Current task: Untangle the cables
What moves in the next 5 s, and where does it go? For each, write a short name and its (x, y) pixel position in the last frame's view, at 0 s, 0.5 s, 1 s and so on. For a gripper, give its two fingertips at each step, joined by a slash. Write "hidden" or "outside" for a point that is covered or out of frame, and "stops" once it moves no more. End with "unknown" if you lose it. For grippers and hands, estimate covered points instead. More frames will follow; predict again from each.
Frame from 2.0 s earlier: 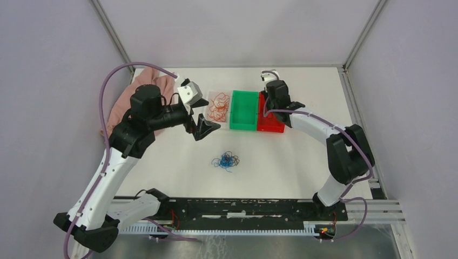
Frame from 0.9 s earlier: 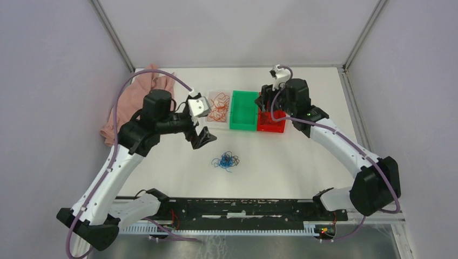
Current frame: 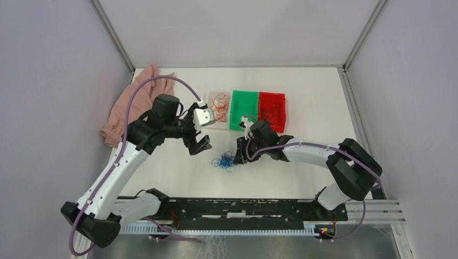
dark brown cable: (229, 159) (228, 158) (222, 151) (215, 151) (213, 148) (215, 133) (214, 122) (210, 111) (202, 98) (178, 83) (159, 71)
long blue cable: (225, 162) (224, 162) (223, 165) (217, 168) (216, 168) (218, 154) (215, 152) (214, 156) (213, 163) (217, 162) (217, 159)
short blue cable: (225, 162) (225, 162) (224, 166) (217, 169) (216, 170) (218, 155) (215, 154) (213, 157) (213, 164) (217, 163) (217, 160)
robot's left gripper: (206, 126)/(212, 146) (205, 125)/(211, 145) (208, 124)/(213, 146) (214, 132)/(215, 144) (212, 136)/(212, 136) (214, 122)/(214, 122) (213, 108)/(213, 108) (210, 95)/(210, 95) (194, 58)/(194, 58) outside outside
robot's right gripper: (234, 162)/(240, 160) (235, 156)/(235, 156) (226, 138)/(226, 138) (215, 137)/(215, 137) (216, 138)/(216, 138) (208, 142)/(214, 135) (203, 142)/(208, 138) (204, 146)/(208, 143) (207, 152)/(212, 149) (209, 153)/(214, 150) (214, 156)/(220, 152)

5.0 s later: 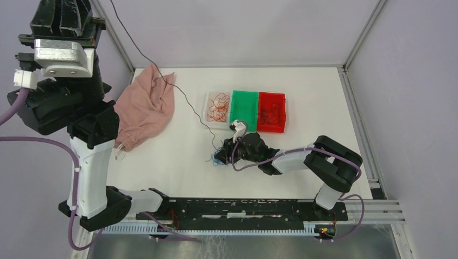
dark brown cable: (159, 72) (85, 42) (179, 70) (190, 90) (199, 98) (200, 94) (204, 95) (201, 96) (212, 104) (231, 99) (269, 97)
robot's left gripper: outside outside (160, 12)/(160, 12) (192, 42)/(192, 42) (198, 49)/(198, 49) (196, 50)/(196, 50) (197, 51)/(197, 51) (199, 55)/(199, 55) (209, 69)/(209, 69) (214, 87)/(214, 87) (242, 106)/(247, 122)
robot's right gripper: (214, 156)/(220, 153) (219, 158)/(227, 154) (212, 126)/(221, 116) (214, 121)/(225, 111) (206, 126)/(215, 116) (214, 126)/(224, 117) (214, 132)/(222, 122) (206, 125)/(212, 119) (203, 120)/(207, 115) (231, 94)/(231, 94) (274, 77)/(274, 77)

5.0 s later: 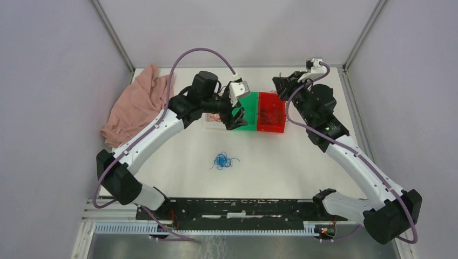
dark brown cable: (272, 97) (278, 92) (277, 87) (276, 82) (278, 85) (276, 101) (274, 107) (273, 113) stops
robot's left gripper: (241, 106)/(247, 123) (223, 113)/(228, 133) (214, 114)/(221, 134) (215, 117)/(221, 133) (215, 116)/(221, 132) (215, 116)/(221, 133) (215, 115)/(221, 133) (214, 114)/(221, 133) (211, 126)/(217, 144) (197, 127)/(205, 142) (198, 126)/(206, 142)
robot's right gripper: (275, 77)/(275, 77) (279, 80)/(279, 80) (278, 84)/(278, 84) (277, 69)/(277, 69) (279, 77)/(279, 77) (276, 96)/(277, 96) (276, 93)/(283, 94) (276, 106)/(278, 106) (268, 110)/(272, 110) (240, 115)/(247, 112) (222, 148)/(226, 146)

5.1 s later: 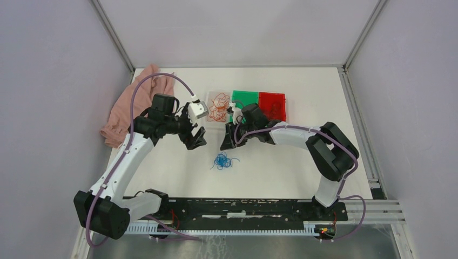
long blue cable: (223, 161) (223, 161) (223, 159) (213, 152) (213, 151) (210, 152) (207, 153) (208, 149) (203, 148) (198, 147) (197, 144)
short blue cable: (223, 162) (223, 162) (223, 160) (214, 154) (213, 152) (211, 154) (208, 156) (209, 150) (202, 151) (196, 151) (195, 150)
robot's left gripper: (198, 126)/(206, 142) (198, 126)/(206, 142) (199, 125)/(206, 142) (202, 132)/(208, 148) (204, 139)/(207, 150) (207, 140)/(207, 143) (205, 136)/(207, 144) (207, 139)/(207, 139) (209, 131)/(209, 131) stops
robot's right gripper: (221, 148)/(225, 147) (223, 152)/(225, 151) (222, 149)/(222, 149) (210, 144)/(210, 144) (208, 142)/(208, 142) (207, 142)/(207, 142) (204, 143)/(204, 143) (200, 140)/(201, 138) (201, 142)/(203, 139) (201, 137)/(203, 134) (193, 140)/(196, 136)

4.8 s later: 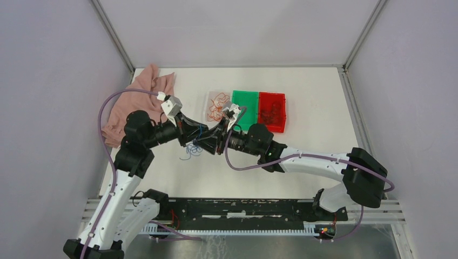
long blue cable: (195, 146) (201, 141) (207, 135) (205, 126) (197, 118) (195, 121) (202, 132) (205, 138) (205, 142) stops
short blue cable: (192, 151) (201, 147) (208, 145) (205, 151) (213, 162) (218, 167) stops
robot's left gripper: (208, 127)/(208, 127) (209, 124)/(209, 124) (207, 114)/(207, 114) (202, 95)/(202, 95) (191, 70)/(191, 70) (198, 93)/(198, 93) (202, 102)/(202, 102) (202, 106)/(202, 106) (203, 108)/(203, 108) stops
robot's right gripper: (193, 141)/(196, 137) (202, 141)/(204, 139) (210, 147)/(211, 145) (213, 152)/(215, 151) (219, 157)/(223, 155) (218, 134)/(227, 125) (204, 130)/(213, 118) (210, 118)/(217, 112) (209, 115)/(218, 109) (218, 131)/(225, 121) (203, 142)/(201, 130)

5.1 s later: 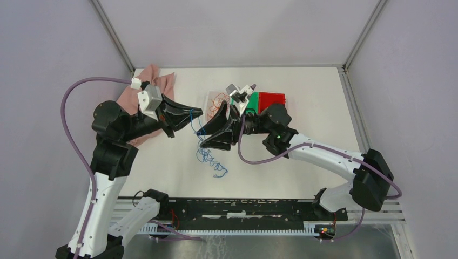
long blue cable: (203, 143) (200, 154) (200, 153) (199, 148) (206, 138) (206, 139) (205, 140) (196, 138) (202, 143) (209, 147) (202, 145)
robot's right gripper: (200, 144)/(197, 133) (199, 146)/(196, 141) (202, 151)/(201, 147) (205, 151)/(204, 144) (203, 135)/(205, 126) (207, 129)/(208, 118) (199, 120)/(200, 112) (192, 119)/(198, 112) (202, 123)/(211, 116) (205, 124)/(213, 115) (202, 127)/(209, 118)

